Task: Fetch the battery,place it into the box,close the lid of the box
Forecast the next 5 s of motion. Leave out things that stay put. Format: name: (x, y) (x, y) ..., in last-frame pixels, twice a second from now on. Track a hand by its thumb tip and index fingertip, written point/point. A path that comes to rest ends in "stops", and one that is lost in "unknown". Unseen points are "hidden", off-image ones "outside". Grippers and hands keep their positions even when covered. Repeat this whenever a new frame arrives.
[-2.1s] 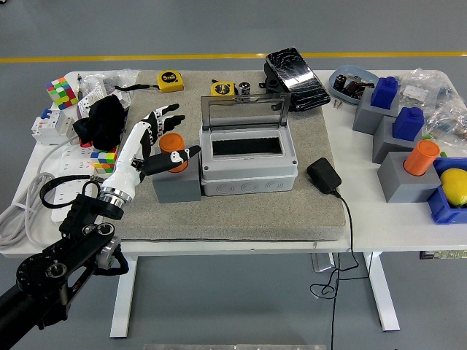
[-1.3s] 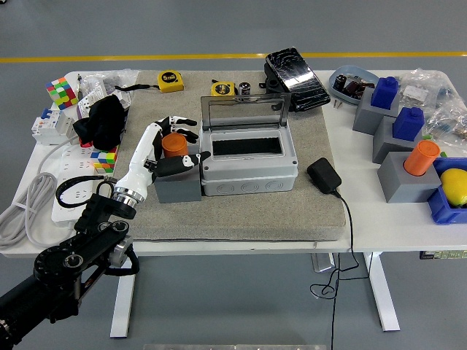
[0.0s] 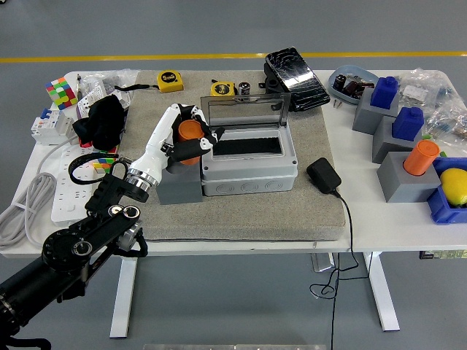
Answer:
orange cylindrical battery: (190, 141) (232, 135) (247, 140) (236, 140) (227, 147) (226, 148) (225, 148) (225, 148) (227, 148) (231, 148) (236, 147)
left white and black robot hand: (223, 130)/(209, 133) (265, 142)/(255, 128) (276, 155)/(274, 130) (266, 154)/(268, 129) (268, 154)/(275, 126) (275, 154)/(283, 120) (265, 158)/(271, 122) (231, 172)/(233, 136) (226, 183)/(227, 149) (236, 179)/(237, 145) (250, 168)/(250, 134)
human hand on the left: outside outside outside outside outside outside outside outside (4, 38)/(9, 52) (25, 44)/(28, 55) (59, 55)/(59, 62)

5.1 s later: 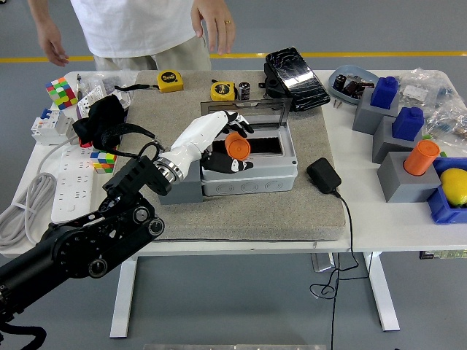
orange cylindrical battery: (237, 147) (238, 147) (249, 146) (267, 145) (270, 145) (270, 145) (268, 144) (263, 143) (250, 145) (237, 150) (237, 152)
left white and black robot hand: (252, 166)/(252, 132) (261, 174)/(262, 139) (261, 178)/(263, 144) (258, 166)/(258, 134) (276, 174)/(278, 139) (289, 179)/(293, 142) (288, 178)/(293, 138) (280, 169)/(284, 129) (277, 155)/(279, 116) (278, 145)/(279, 104) (276, 128)/(277, 85)
human hand on the left: (66, 57)/(66, 63) (104, 29)/(102, 34) (124, 23)/(122, 28) (128, 26)/(126, 31) (129, 27)/(126, 33) (129, 27)/(126, 33) (129, 29)/(127, 34) (130, 30)/(127, 35) (130, 32)/(127, 37) stops
human hand with ring on the right: (199, 36)/(212, 50) (224, 94)/(238, 110) (229, 104)/(241, 119) stops

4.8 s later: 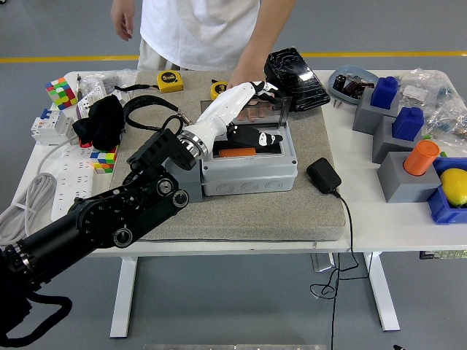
transparent box lid: (246, 114) (246, 114) (247, 116) (248, 127) (248, 137) (247, 141) stops
left white and black robot hand: (282, 139)/(283, 95) (269, 112)/(269, 71) (263, 139)/(260, 96) (264, 164)/(264, 125) (264, 180)/(264, 141) (262, 172)/(260, 135) (232, 124)/(222, 89) (169, 88)/(154, 65) (136, 82)/(122, 64) (125, 83)/(111, 67) (125, 85)/(110, 69)
human hand on the left: (131, 34)/(129, 39) (133, 33)/(131, 39) (134, 34)/(131, 39) (131, 30)/(129, 36) (117, 19)/(114, 24) outside outside outside outside outside outside
human hand with ring on the right: (230, 103)/(241, 119) (230, 103)/(241, 119) (229, 104)/(240, 119) (228, 105)/(240, 119) (225, 102)/(240, 119) (207, 71)/(230, 76) outside outside outside outside outside

